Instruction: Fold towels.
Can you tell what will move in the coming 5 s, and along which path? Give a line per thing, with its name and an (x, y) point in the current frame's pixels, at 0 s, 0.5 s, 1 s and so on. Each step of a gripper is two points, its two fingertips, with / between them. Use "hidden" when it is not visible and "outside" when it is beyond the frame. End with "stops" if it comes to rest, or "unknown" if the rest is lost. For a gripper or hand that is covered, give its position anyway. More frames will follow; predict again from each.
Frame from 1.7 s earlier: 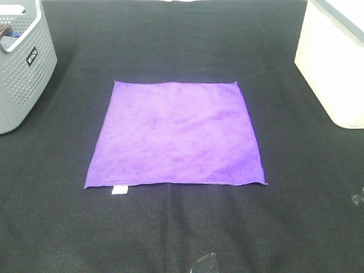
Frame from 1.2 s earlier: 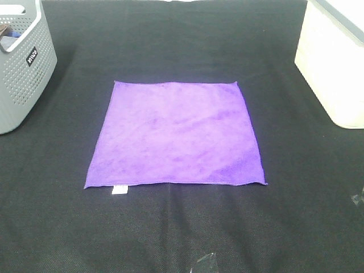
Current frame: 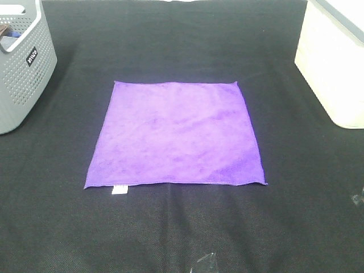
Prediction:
left gripper: outside outside outside outside outside outside (77, 151)/(36, 161) (92, 157)/(54, 169) (106, 163)/(73, 176) (121, 166)/(93, 179) (136, 170)/(113, 182)
right gripper: outside outside outside outside outside (314, 106)/(328, 120) (266, 115)/(302, 137) (260, 131)/(294, 153) (253, 145)/(284, 165) (240, 152)/(268, 167) (227, 160)/(252, 169)

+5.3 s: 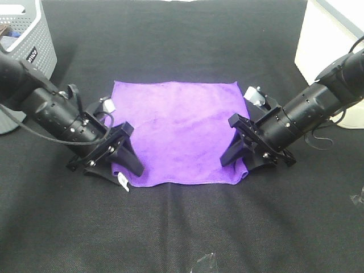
purple towel: (177, 134) (178, 134) (179, 138) (179, 122) (178, 111) (177, 110) (177, 111) (177, 111) (179, 112) (182, 112) (185, 112)
left gripper: (141, 173)/(122, 184) (130, 182)/(124, 184) (119, 185)/(113, 187) (133, 131)/(128, 133) (140, 98)/(135, 100) (138, 98)/(132, 100) (140, 89)/(118, 92) (130, 90)/(96, 94) (125, 110)/(94, 115) (135, 115)/(108, 116) (146, 119)/(122, 118)
right gripper: (222, 164)/(245, 170) (232, 171)/(238, 171) (240, 173)/(246, 174) (234, 125)/(239, 125) (228, 95)/(233, 95) (222, 92)/(229, 93) (229, 81)/(251, 83) (248, 68)/(283, 66) (254, 63)/(291, 62) outside outside

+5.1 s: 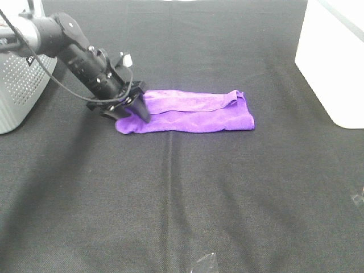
purple towel: (186, 112) (190, 112) (209, 111) (217, 111) stops
left gripper: (148, 121)/(125, 119) (141, 115)/(133, 114) (184, 102)/(180, 103) (220, 98)/(214, 100) (259, 71)/(232, 78) (203, 57)/(170, 56) (169, 49)/(133, 42) outside outside outside outside

